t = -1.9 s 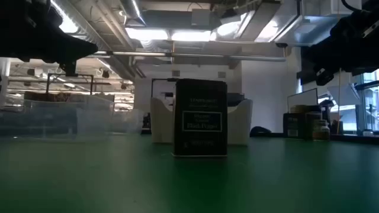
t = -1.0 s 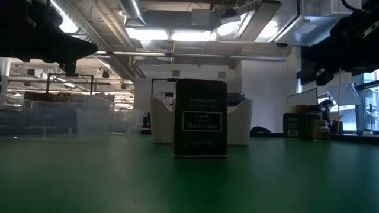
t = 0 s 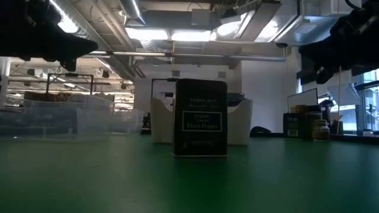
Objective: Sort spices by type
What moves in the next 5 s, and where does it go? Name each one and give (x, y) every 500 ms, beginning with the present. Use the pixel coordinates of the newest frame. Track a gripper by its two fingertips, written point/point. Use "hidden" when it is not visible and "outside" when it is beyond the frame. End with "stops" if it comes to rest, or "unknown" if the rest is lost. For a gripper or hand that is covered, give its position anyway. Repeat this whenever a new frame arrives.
black pepper tin: (200, 118) (200, 118) (200, 118) (200, 118) (200, 118) (200, 118) (201, 98) (201, 78) (201, 58) (207, 64) (213, 70)
small glass spice jar: hidden hidden hidden hidden hidden hidden hidden hidden (177, 134) (164, 134) (152, 134)
robot's left gripper: (97, 46)/(97, 46) (97, 30)/(96, 29) (97, 31)/(96, 30) (97, 31)/(96, 30) (97, 31)/(96, 30) (97, 31)/(96, 30) (97, 32)/(97, 31) (97, 32)/(97, 31) (97, 34)/(97, 33) stops
robot's right gripper: (299, 51)/(298, 52) (294, 38)/(293, 38) (266, 18)/(266, 19) (232, 19)/(231, 20) (215, 41)/(203, 60) (211, 62)/(193, 80) (202, 100)/(191, 106) (199, 101)/(193, 104) (203, 39)/(197, 47) (215, 36)/(216, 36) (214, 61)/(217, 60)

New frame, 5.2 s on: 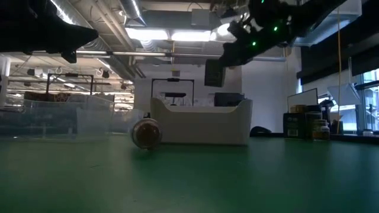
black pepper tin: (215, 73) (208, 92) (205, 115) hidden hidden hidden hidden hidden hidden hidden hidden
small glass spice jar: (147, 134) (150, 134) (159, 134) (160, 134) (159, 134) (154, 134) stops
robot's left gripper: (98, 35)/(97, 35) (98, 35)/(97, 35) (98, 35)/(97, 35) (98, 35)/(97, 35) (98, 35)/(97, 35) (98, 36)/(97, 35) (98, 36)/(97, 35) (98, 36)/(97, 35) (99, 43)/(98, 42) (107, 51)/(107, 50) (109, 59)/(109, 58)
robot's right gripper: (212, 67)/(215, 67) (205, 86)/(208, 86) (202, 110)/(205, 110) (203, 114)/(206, 113) (203, 115)/(206, 114) (206, 115)/(209, 114) (205, 108)/(210, 106) (233, 73)/(237, 71) (279, 87)/(285, 84) (288, 105)/(296, 101) (286, 118)/(294, 113)

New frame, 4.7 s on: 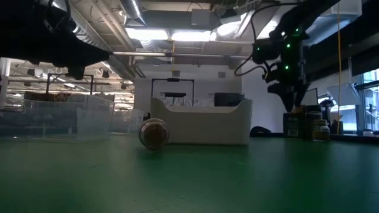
dark spice tin with barcode: (294, 126) (294, 125) (287, 125) (279, 125) (275, 125) (275, 125) (270, 120) (233, 88) (206, 84) (204, 100) hidden
robot's right gripper: (288, 112)/(296, 107) (287, 120)/(294, 114) (280, 119)/(287, 114) (263, 108)/(268, 105) (271, 106)/(275, 104) (276, 123)/(280, 121) (275, 121)/(277, 120) (235, 85)/(237, 85) (208, 83)/(210, 83) (206, 99)/(209, 98) (211, 118)/(214, 117)

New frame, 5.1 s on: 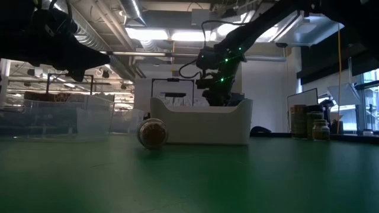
small glass spice jar: (321, 130) (321, 130) (321, 130) (321, 130) (321, 130) (321, 130) (321, 130) (312, 126) (297, 120) (270, 103) (235, 80)
robot's right gripper: (211, 120)/(214, 119) (212, 119)/(217, 118) (222, 71)/(224, 72) (257, 72)/(259, 72) (306, 102)/(318, 99) (315, 119)/(328, 115) (313, 128)/(327, 125) (311, 129)/(321, 126) (297, 121)/(306, 121) (252, 88)/(258, 93) (224, 57)/(227, 65)

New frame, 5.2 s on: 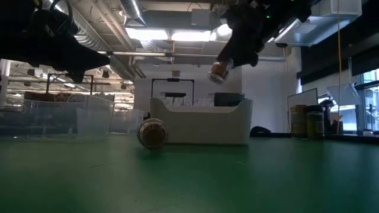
small glass spice jar: (153, 134) (153, 134) (153, 134) (153, 134) (153, 134) (153, 134) (150, 134) (147, 134) (167, 131) (186, 128) (203, 129)
robot's left gripper: (109, 62)/(109, 61) (109, 62)/(109, 62) (109, 63)/(109, 62) (110, 58)/(110, 57) (121, 42)/(114, 28) (161, 47)/(148, 41) (172, 107)/(143, 114) (167, 136)/(134, 146) (162, 141)/(145, 146) (172, 103)/(166, 105) (180, 96)/(173, 98)
robot's right gripper: (216, 61)/(219, 69) (214, 101)/(216, 103) (217, 123)/(220, 122) (213, 101)/(217, 102) (223, 64)/(220, 67) (253, 82)/(247, 83) (275, 98)/(272, 97) stops

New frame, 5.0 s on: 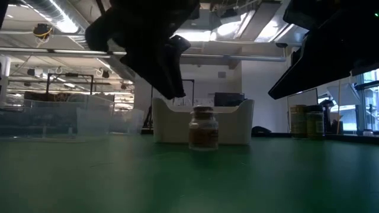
small glass spice jar: (204, 129) (204, 129) (204, 129) (205, 122) (206, 96) (202, 82) hidden hidden hidden hidden hidden
robot's left gripper: (181, 96)/(173, 98) (208, 91)/(204, 89) (210, 116)/(208, 117) (211, 119)/(208, 120) (211, 67)/(210, 65) (203, 86)/(206, 88) (203, 115)/(206, 119) (203, 117)/(206, 121) (202, 98)/(207, 102) (165, 55)/(164, 50) (142, 58)/(135, 42)
robot's right gripper: (272, 97)/(270, 96) (272, 97)/(270, 96) (272, 97)/(270, 96) (271, 96)/(270, 95) (271, 97)/(270, 95) (270, 96)/(270, 95) (270, 96)/(270, 95) (270, 96)/(270, 94) (271, 97)/(270, 95) (266, 94)/(266, 93) (324, 53)/(316, 67)

